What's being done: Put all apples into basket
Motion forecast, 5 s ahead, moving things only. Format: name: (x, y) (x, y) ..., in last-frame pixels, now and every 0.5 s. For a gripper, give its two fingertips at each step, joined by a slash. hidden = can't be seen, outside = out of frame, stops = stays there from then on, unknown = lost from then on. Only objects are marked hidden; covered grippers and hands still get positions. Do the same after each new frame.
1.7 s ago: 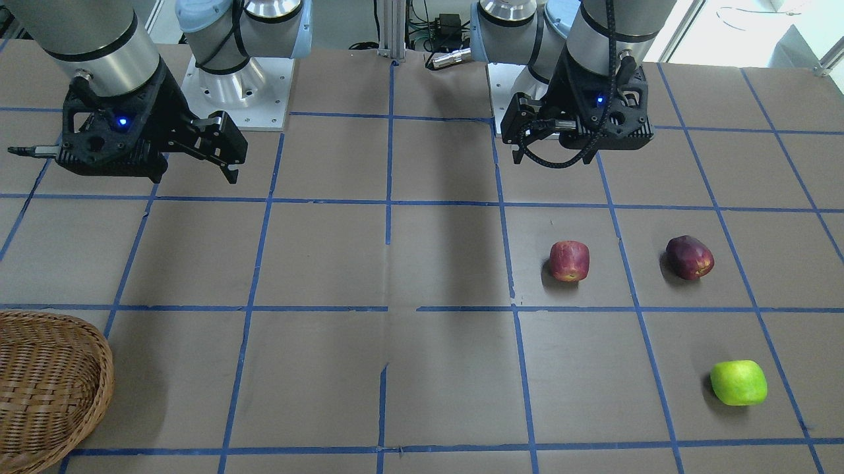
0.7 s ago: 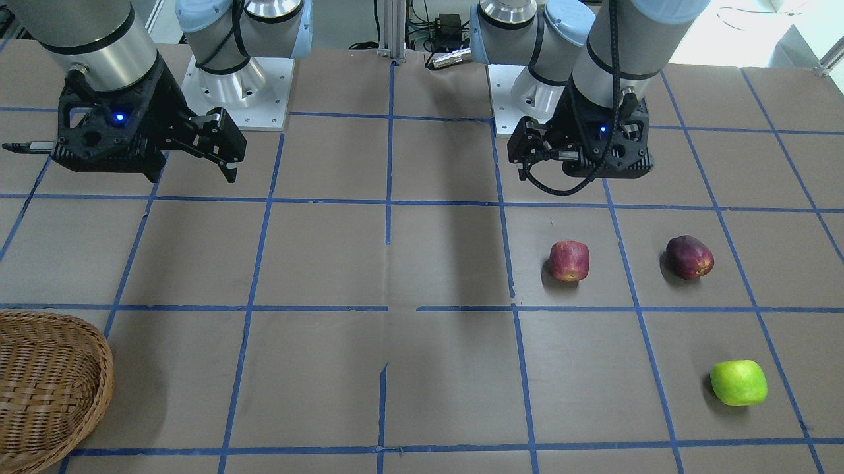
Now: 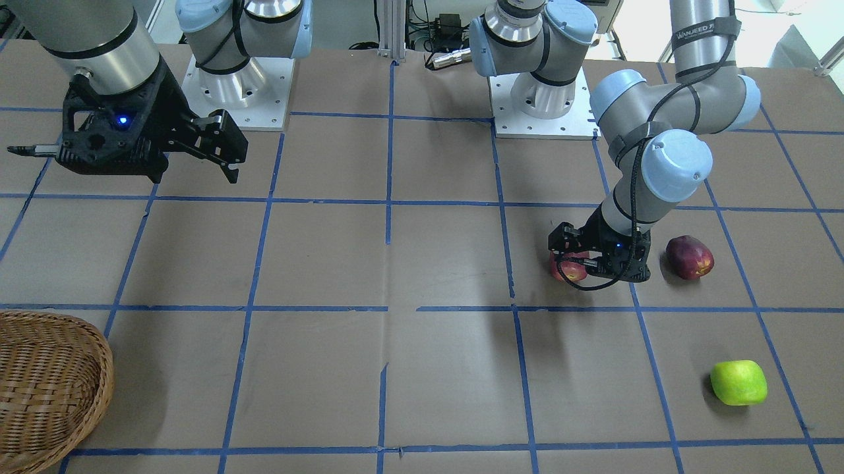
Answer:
red apple: (568, 261) (565, 265) (562, 269) (476, 273) (386, 278) (378, 283) (370, 288) (368, 290) (368, 292) stops
robot's left gripper: (604, 264)/(558, 257) (590, 270)/(547, 261) (580, 266)/(546, 266) (489, 273)/(455, 283) (391, 276)/(357, 288) (397, 293)/(352, 305) (472, 293)/(423, 304) (623, 264)/(566, 262) (737, 249)/(683, 239) (726, 253)/(680, 245) (709, 265)/(666, 257)
robot's right gripper: (234, 179)/(166, 179) (232, 182)/(163, 181) (230, 183)/(161, 182) (230, 185)/(161, 184) (231, 194)/(163, 193) (231, 211)/(166, 209) (241, 224)/(177, 223) (312, 263)/(250, 267) (385, 285)/(332, 289) (388, 286)/(338, 289) (389, 290)/(340, 293)

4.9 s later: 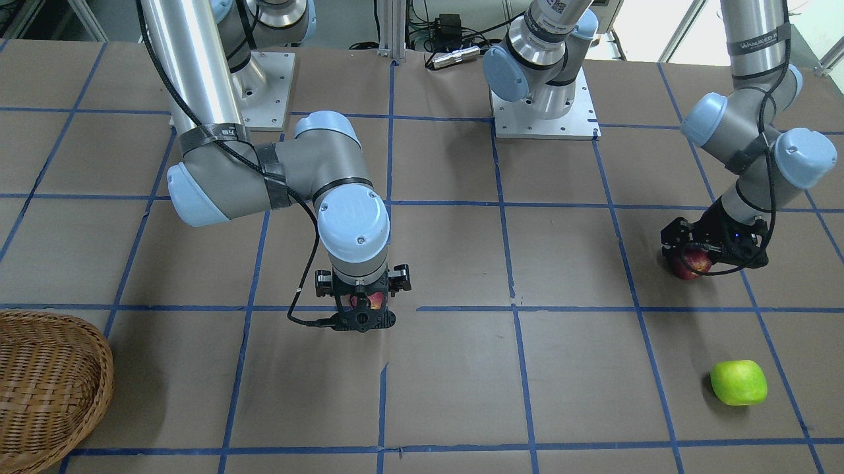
dark purple-red apple: (688, 257) (674, 261) (660, 266) (636, 271) (544, 276) (451, 282) (382, 285) stops
robot's left gripper: (708, 261)/(665, 254) (710, 270)/(672, 265) (699, 274)/(659, 272) (590, 266)/(551, 274) (436, 261)/(401, 276) (405, 267)/(371, 282) (409, 278)/(368, 296) (482, 289)/(434, 306) (651, 318)/(599, 318) (763, 351)/(708, 338) (775, 376)/(721, 362)
robot's right gripper: (389, 289)/(340, 293) (387, 287)/(340, 290) (386, 291)/(349, 294) (360, 301)/(319, 302) (217, 325)/(172, 320) (71, 328)/(22, 323) outside outside outside (78, 359)/(15, 352) (265, 311)/(207, 309)

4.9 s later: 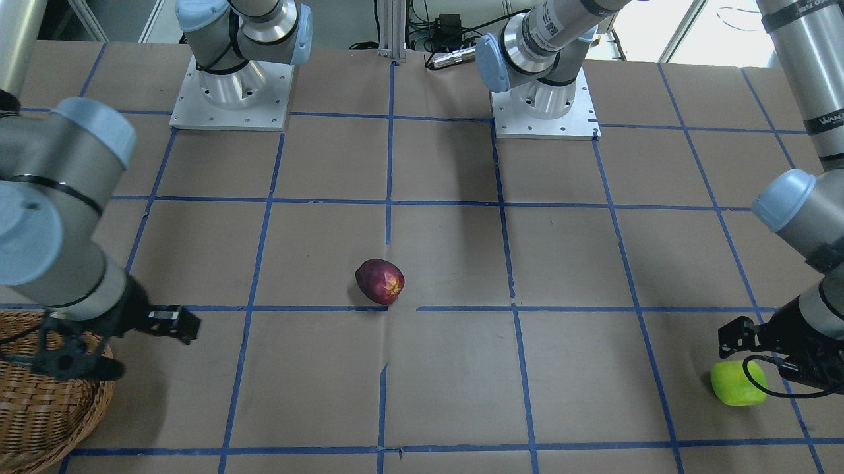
dark purple-red apple: (378, 280) (378, 280) (378, 280) (379, 282) (382, 291) (345, 301) (291, 312) (93, 346) (18, 354) (3, 358) (5, 363)
green apple: (738, 382) (733, 364) (727, 346) (711, 325) (615, 278) (540, 259) (474, 252) (412, 280) (394, 292) (389, 295) (386, 295)
robot's left gripper: (778, 373)/(723, 358) (763, 383)/(712, 369) (762, 384)/(716, 373) (730, 319)/(687, 314) (637, 266)/(596, 272) (548, 244)/(508, 257) (489, 241)/(452, 257) (421, 269)/(386, 286) (405, 283)/(368, 301) (427, 266)/(381, 282) (520, 189)/(462, 196)
robot's right gripper: (227, 324)/(168, 320) (351, 273)/(298, 279) (380, 253)/(333, 270) (403, 253)/(361, 274) (407, 273)/(367, 295) (399, 289)/(366, 306) (322, 311)/(279, 323) (136, 353)/(83, 354) (38, 361)/outside (17, 376)/outside (8, 380)/outside

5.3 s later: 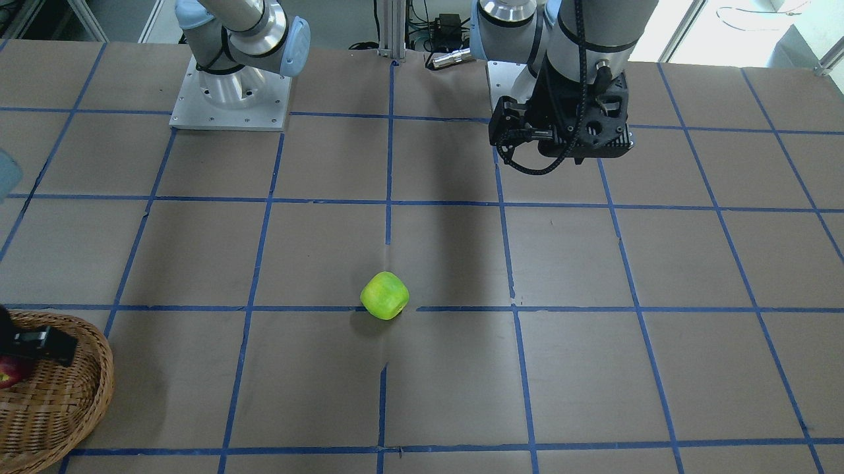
green apple: (384, 295) (384, 295) (384, 295) (384, 295) (384, 296) (381, 302) (334, 318) (286, 335) (225, 353) (152, 374) (79, 394)
robot's left gripper: (571, 161)/(507, 161) (596, 156)/(531, 157) (613, 157)/(549, 163) (632, 159)/(568, 167) stops
robot's right gripper: (62, 362)/outside (234, 314)/(172, 329) (350, 270)/(301, 296) (374, 265)/(331, 291) (393, 270)/(353, 298) (401, 281)/(362, 309) (403, 282)/(368, 309) (369, 297)/(330, 320) (192, 348)/(137, 360) (75, 369)/(20, 373) (63, 382)/(7, 383)

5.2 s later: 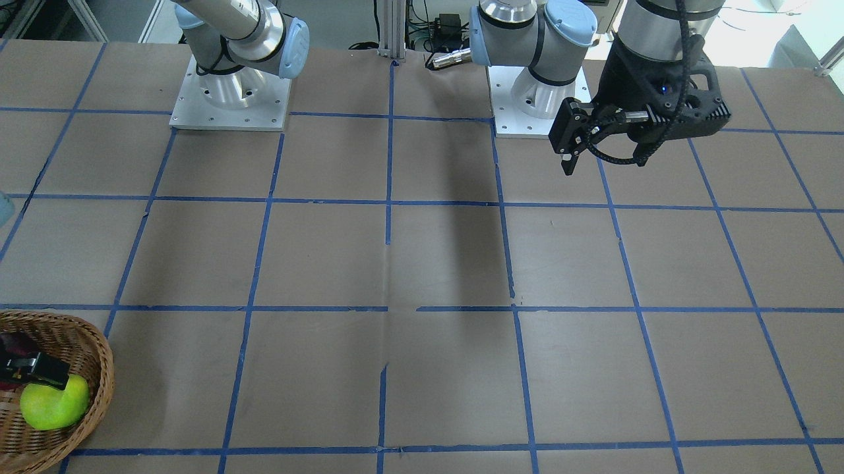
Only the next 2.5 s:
robot's right gripper: (64, 383)/(3, 381) (77, 362)/(15, 355) (155, 282)/(89, 271) (207, 178)/(139, 167) (221, 145)/(155, 134) (222, 143)/(157, 133)

